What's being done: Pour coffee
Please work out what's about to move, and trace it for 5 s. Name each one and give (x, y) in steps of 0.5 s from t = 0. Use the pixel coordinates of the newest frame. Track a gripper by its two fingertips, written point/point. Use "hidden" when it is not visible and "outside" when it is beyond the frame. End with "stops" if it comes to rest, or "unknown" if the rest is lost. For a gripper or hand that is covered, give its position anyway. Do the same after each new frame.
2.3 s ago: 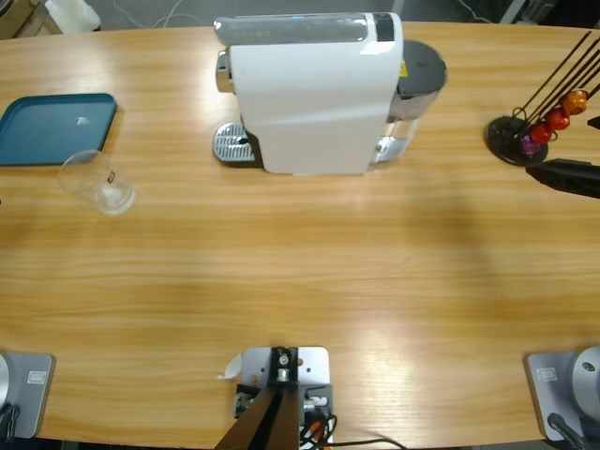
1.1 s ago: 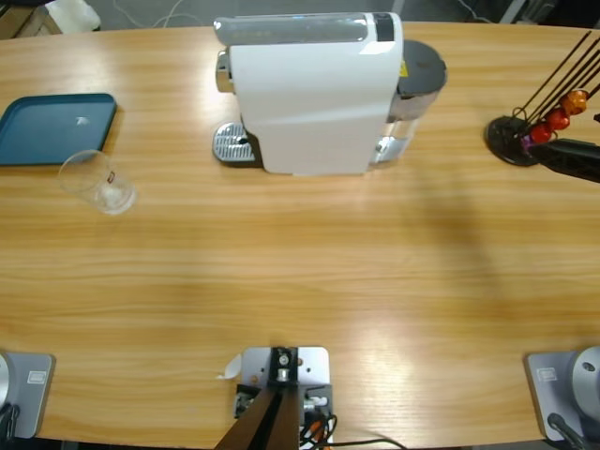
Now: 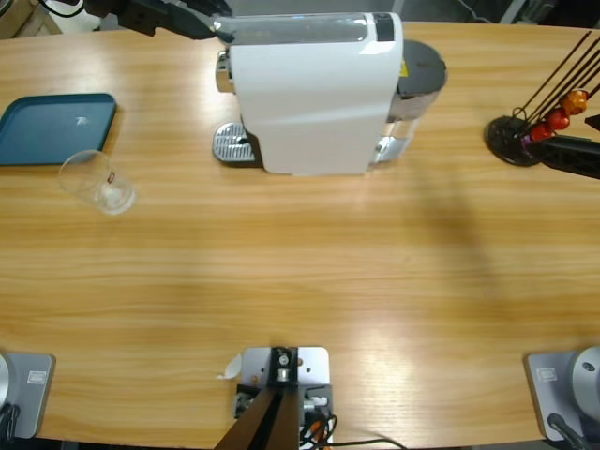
silver coffee machine lever: (291, 29) (291, 28) (333, 13) (358, 11) stops
robot's left gripper: (201, 11)/(202, 10) (202, 11)/(202, 11) outside outside (66, 78)/(110, 126) (63, 103)/(106, 152) (66, 114)/(109, 162) (67, 116)/(109, 163) (63, 117)/(106, 165) (57, 122)/(98, 169) (58, 128)/(99, 175)
robot's right gripper: (556, 145)/outside (556, 145)/outside (555, 146)/outside (565, 136)/outside outside (563, 107)/outside (572, 104)/outside (579, 100)/outside (580, 102)/(596, 104) (575, 100)/outside (587, 98)/outside

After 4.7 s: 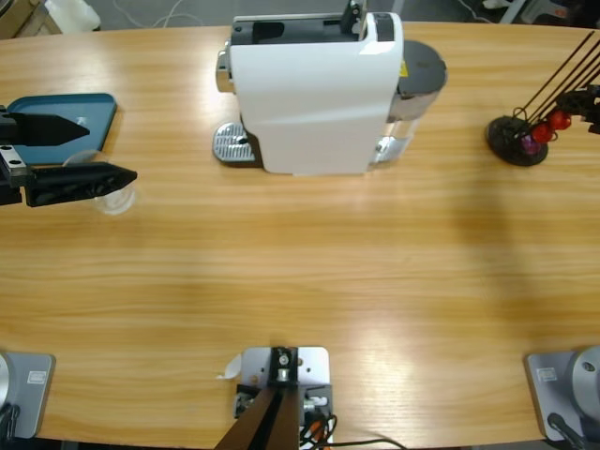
orange coffee capsule: (574, 102) (574, 102) (574, 102) (574, 102) (574, 102) (577, 97) hidden hidden hidden hidden (238, 12)
robot's left gripper: (58, 127)/(99, 175) (58, 129)/(99, 176) (57, 131)/(98, 178) (57, 131)/(98, 178) (58, 135)/(99, 182) (52, 136)/(93, 183) (54, 139)/(95, 186) (54, 139)/(95, 186) (52, 140)/(92, 186) (37, 144)/(77, 190) (33, 157)/(73, 203)
robot's right gripper: (576, 100)/outside (593, 98)/outside (589, 99)/outside (591, 104)/(598, 105) (594, 105)/(594, 105) (593, 102)/(593, 102) outside outside outside outside (256, 3)/(256, 3)

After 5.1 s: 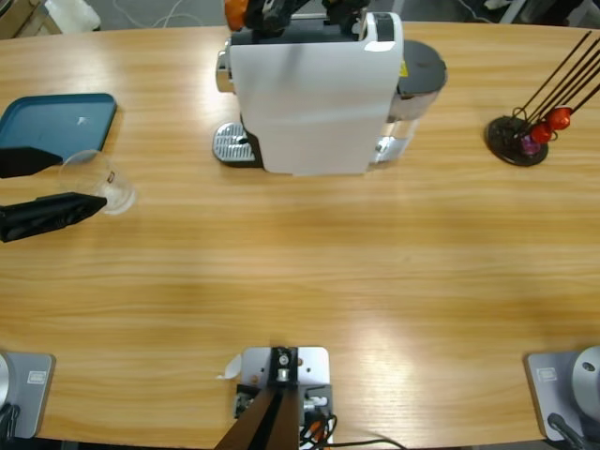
orange coffee capsule: (238, 12) (246, 14) (255, 15) (258, 16) (260, 21) hidden hidden hidden hidden hidden hidden
silver coffee machine lever: (362, 11) (362, 11) (362, 11) (362, 11) (362, 11) (362, 11) (360, 11) (356, 11) (352, 10) (326, 13) (300, 17)
robot's left gripper: (30, 158)/(69, 205) (27, 161)/(66, 208) (29, 165)/(68, 210) (30, 169)/(69, 214) (30, 169)/(69, 214) (30, 169)/(69, 214) (30, 167)/(69, 213) (29, 169)/(66, 218) (27, 170)/(65, 220) (20, 175)/(56, 225) (17, 177)/(53, 227)
robot's right gripper: outside (285, 1)/(285, 1) outside (276, 3)/(276, 3) (278, 23)/(283, 3) (275, 40)/outside (326, 89)/(326, 89) outside outside outside outside

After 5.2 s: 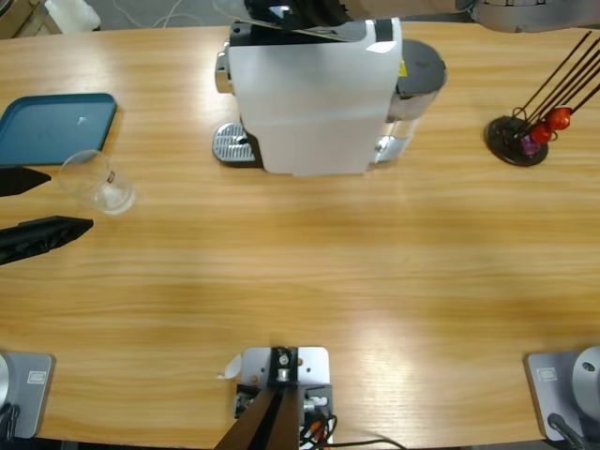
clear glass cup: (97, 182) (97, 182) (97, 182) (97, 182) (97, 182) (97, 182) (97, 182) (121, 171) (150, 157) (179, 142) (211, 119)
robot's left gripper: (17, 178)/(53, 228) (17, 180)/(53, 231) (8, 176)/(48, 224) outside/(33, 181) (5, 156)/(70, 170) (30, 166)/(88, 177) (53, 166)/(108, 176) (84, 183)/(107, 188) (112, 178)/(119, 180) (164, 135)/(169, 139) (200, 113)/(205, 117)
robot's right gripper: (258, 5)/(258, 5) (260, 33)/(260, 33) (224, 48)/(289, 17) outside (294, 43)/outside (294, 49)/outside (288, 71)/(352, 20) (286, 75)/(349, 25) (289, 90)/(350, 40) (307, 102)/(366, 51) (449, 79)/(506, 28)

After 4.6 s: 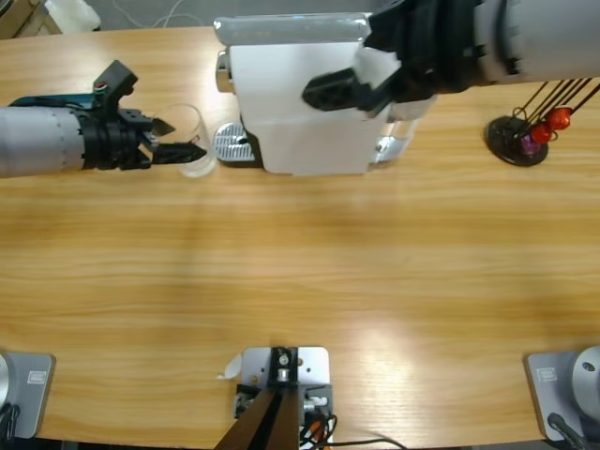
clear glass cup: (185, 140) (213, 120) (221, 123) (224, 129) stops
robot's left gripper: (173, 135)/(177, 139) (210, 118)/(214, 122) (211, 110)/(232, 128) (207, 110)/(242, 142) (183, 102)/(222, 138) (77, 141)/(116, 159) (127, 180)/(170, 197) (152, 179)/(200, 190) (166, 189)/(213, 202) (179, 181)/(226, 193) (177, 178)/(226, 189)
robot's right gripper: (322, 88)/(384, 36) (460, 78)/(518, 26) (464, 82)/(523, 29) (459, 81)/(519, 32) (455, 83)/(515, 35) (483, 45)/(483, 45) outside outside outside outside outside

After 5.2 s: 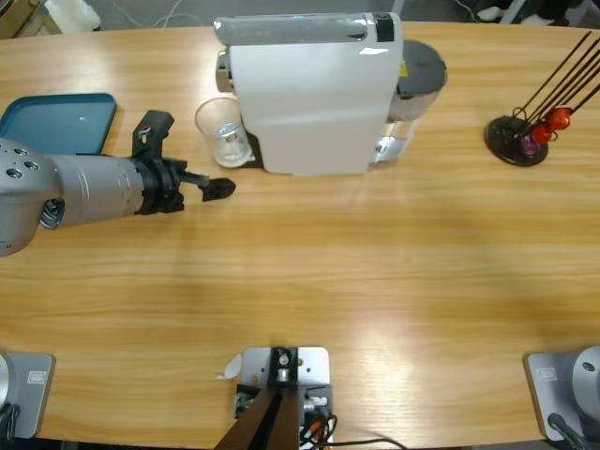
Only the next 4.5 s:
robot's left gripper: (177, 176)/(225, 187) (174, 175)/(223, 186) (173, 174)/(222, 186) (172, 174)/(221, 186) (169, 178)/(218, 189) (168, 172)/(217, 182) (154, 150)/(206, 162) (85, 151)/(129, 187) (78, 175)/(111, 220) (82, 137)/(116, 179)
robot's right gripper: outside outside outside outside (367, 9)/outside (449, 6)/outside (552, 244)/(596, 160) (483, 229)/(532, 163) (463, 169)/(519, 121) (417, 187)/(464, 141)

